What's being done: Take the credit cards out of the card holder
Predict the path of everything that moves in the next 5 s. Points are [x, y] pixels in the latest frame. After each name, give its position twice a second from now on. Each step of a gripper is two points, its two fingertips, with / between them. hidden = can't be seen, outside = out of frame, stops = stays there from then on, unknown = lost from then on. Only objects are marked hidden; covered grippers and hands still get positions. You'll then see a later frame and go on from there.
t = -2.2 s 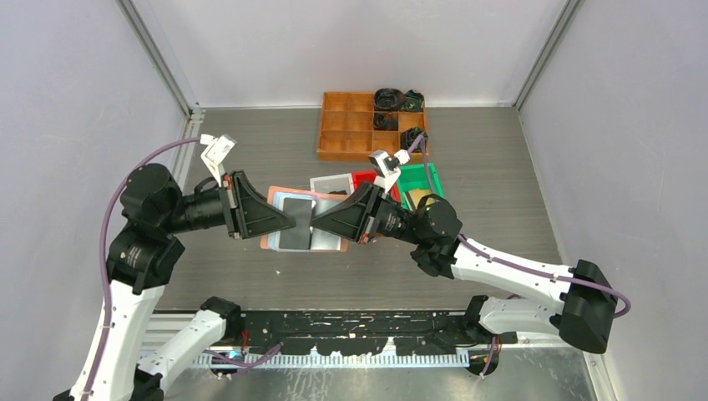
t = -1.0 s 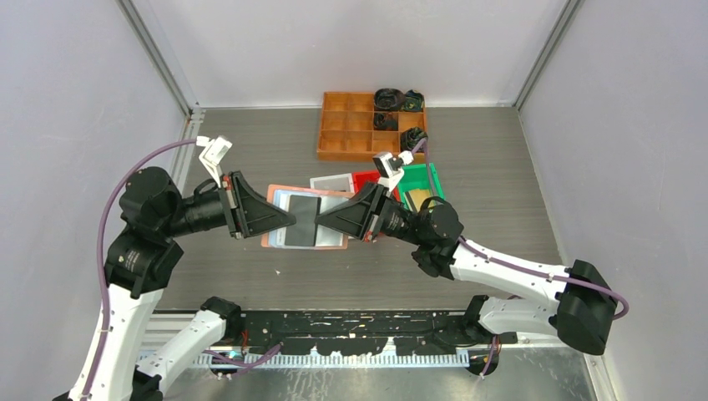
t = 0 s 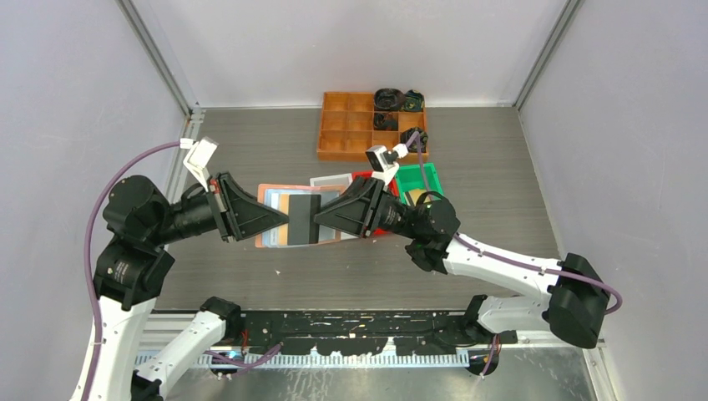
salmon card holder: [302, 216] [301, 215] [298, 219] [297, 227] [297, 231] [299, 236] [301, 236] stops
black card: [304, 219] [327, 213] [366, 170] [338, 193] [335, 200] stops
robot's left gripper: [288, 213]/[288, 215] [285, 211]/[286, 213] [280, 216]/[281, 219] [278, 223]/[278, 227] [277, 226]/[277, 230] [280, 230]/[280, 234] [284, 231]/[285, 235] [287, 231]/[287, 234] [287, 224]/[288, 227] [285, 226]/[287, 232] [283, 230]/[285, 237]
robot's right gripper: [314, 215]/[309, 212] [334, 206]/[334, 206] [369, 167]/[369, 167] [341, 195]/[341, 195] [323, 189]/[340, 190] [344, 144]/[361, 138] [317, 212]/[322, 200] [317, 234]/[319, 221] [314, 231]/[314, 231] stops

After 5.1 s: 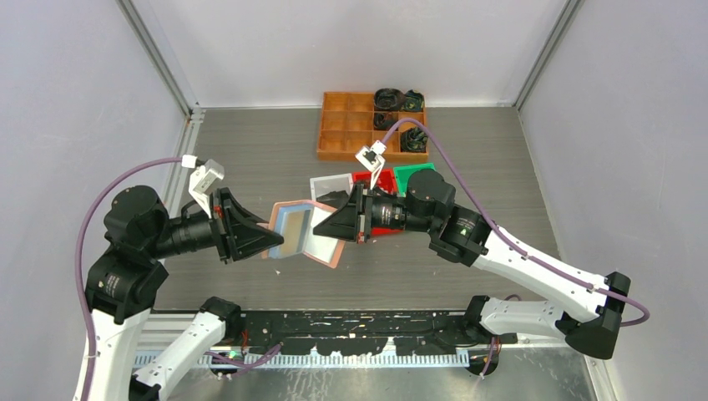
robot's right gripper: [315, 228]/[315, 228] [318, 231]/[318, 231] [318, 231]/[318, 231] [317, 230]/[317, 230] [306, 235]/[310, 230] [305, 229]/[305, 229] [310, 234]/[310, 233] [312, 234]/[312, 233] [315, 237]/[316, 236] [313, 242]/[313, 241] [310, 246]/[310, 245]

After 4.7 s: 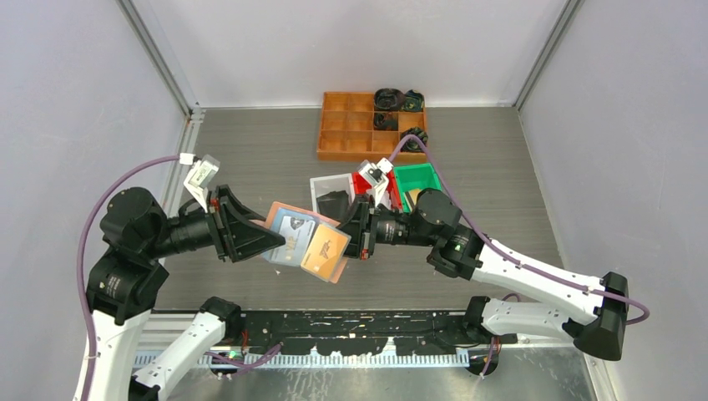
salmon card holder: [306, 241] [303, 240] [301, 231] [301, 237] [304, 246] [306, 249] [307, 246] [306, 233] [304, 231] stops
silver VIP card: [292, 238] [288, 238] [282, 227] [283, 234] [285, 241] [286, 244] [287, 243] [290, 230] stops
robot's left gripper: [283, 228]/[285, 235] [289, 233]/[290, 236] [284, 225]/[285, 228] [282, 229]/[283, 232] [287, 238]/[287, 241] [288, 240]/[288, 246] [291, 241]/[291, 244] [291, 227]/[292, 229] stops
robot's right gripper: [312, 245]/[312, 244] [310, 247]/[310, 247] [326, 250]/[331, 235] [339, 238]/[345, 207] [304, 253]/[307, 227] [291, 241]/[290, 239] [292, 246]/[290, 232] [349, 208]/[351, 193] [307, 235]/[311, 230] [302, 230]/[303, 227] [305, 228]/[305, 228]

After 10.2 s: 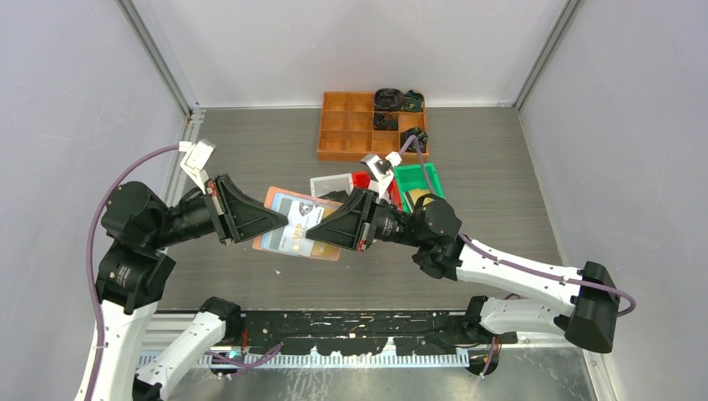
silver VIP card: [301, 228] [335, 236] [359, 192] [377, 195] [379, 203] [378, 206] [377, 208] [377, 208] hidden [377, 208] hidden
robot's left gripper: [287, 214]/[288, 215] [284, 214]/[285, 216] [283, 214]/[284, 216] [284, 215]/[284, 217] [284, 216]/[284, 217] [284, 215]/[284, 217] [284, 215]/[284, 217] [284, 211]/[284, 213] [286, 204]/[286, 205] [284, 201]/[284, 203] [279, 200]/[282, 207]
robot's right gripper: [306, 233]/[305, 231] [340, 238]/[340, 238] [359, 192]/[359, 192] [383, 192]/[383, 192] [382, 199]/[382, 199] [374, 206]/[378, 207] [364, 187]/[381, 186] [362, 172]/[367, 169] [338, 225]/[327, 211] [326, 224]/[322, 219] [322, 224]/[322, 223]

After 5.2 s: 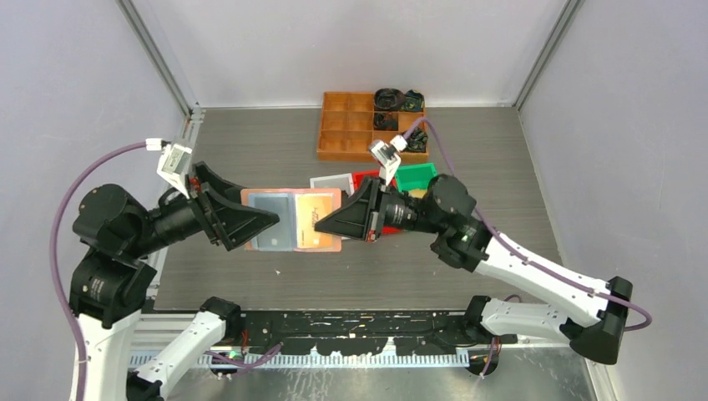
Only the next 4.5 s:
salmon card holder: [291, 219] [290, 252] [287, 265] [278, 260] [284, 237] [291, 245] [302, 266] [306, 273] [311, 265] [315, 257]
robot's left gripper: [270, 196]/[279, 213] [271, 211]/[279, 239] [284, 240]/[287, 260] [290, 250]/[290, 251] [289, 216]/[290, 217] [280, 214]/[288, 229] [290, 245]/[290, 263] [290, 268]/[290, 269] [296, 259]/[296, 259] [295, 244]/[295, 246]
robot's right gripper: [315, 225]/[315, 224] [302, 254]/[303, 253] [296, 266]/[297, 264] [293, 270]/[296, 262] [309, 234]/[308, 232] [307, 231]/[307, 231] [310, 263]/[311, 262] [308, 266]/[308, 265] [314, 265]/[314, 257] [315, 257]/[315, 256]

